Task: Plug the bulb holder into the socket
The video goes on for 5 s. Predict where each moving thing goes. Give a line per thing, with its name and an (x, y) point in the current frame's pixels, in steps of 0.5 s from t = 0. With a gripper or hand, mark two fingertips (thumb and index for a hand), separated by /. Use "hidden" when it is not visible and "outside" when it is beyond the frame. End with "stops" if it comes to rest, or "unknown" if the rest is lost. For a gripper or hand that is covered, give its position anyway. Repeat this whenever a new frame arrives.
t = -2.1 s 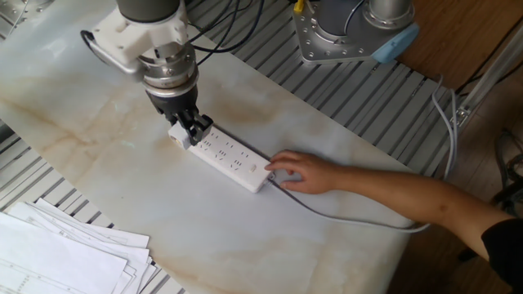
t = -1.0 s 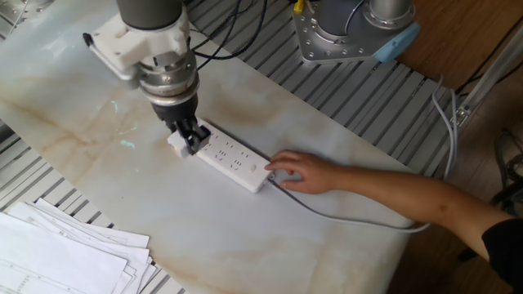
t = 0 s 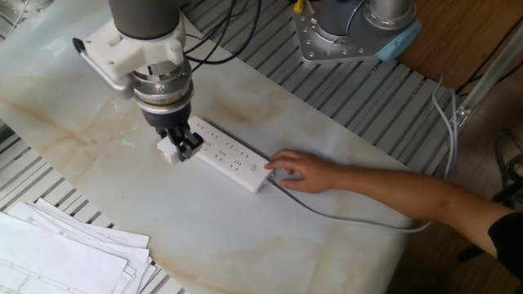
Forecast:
white bulb holder: (171, 149) (174, 139) (187, 129) (192, 130) (195, 131) (196, 132) stops
gripper: (178, 150)/(177, 150) (181, 136)/(181, 135) (194, 130)/(194, 130) (198, 132)/(197, 132) (200, 135)/(199, 134) (202, 136)/(202, 136) stops

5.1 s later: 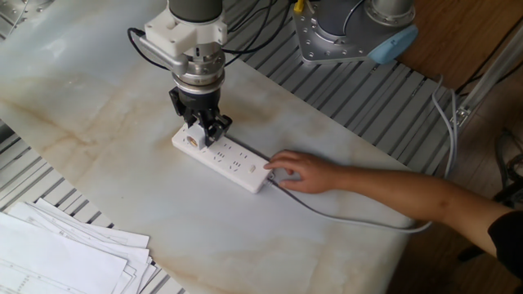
white bulb holder: (197, 136) (196, 140) (195, 143) (195, 145) stops
human hand: (279, 183)/(264, 167) (279, 183)/(264, 167) (278, 184)/(264, 167) (278, 184)/(264, 167) (278, 184)/(264, 167) (278, 184)/(264, 167) (279, 184)/(265, 167) (282, 185)/(266, 167) (281, 198)/(278, 188) (281, 205)/(284, 199) (282, 206)/(284, 200)
gripper: (203, 139)/(202, 139) (201, 143)/(200, 143) (199, 147)/(198, 147) (197, 150)/(197, 149) (196, 151)/(193, 149) (209, 155)/(185, 141) (212, 152)/(185, 138) (215, 135)/(192, 124) (198, 102)/(197, 102) (187, 99)/(186, 99) (191, 92)/(190, 92)

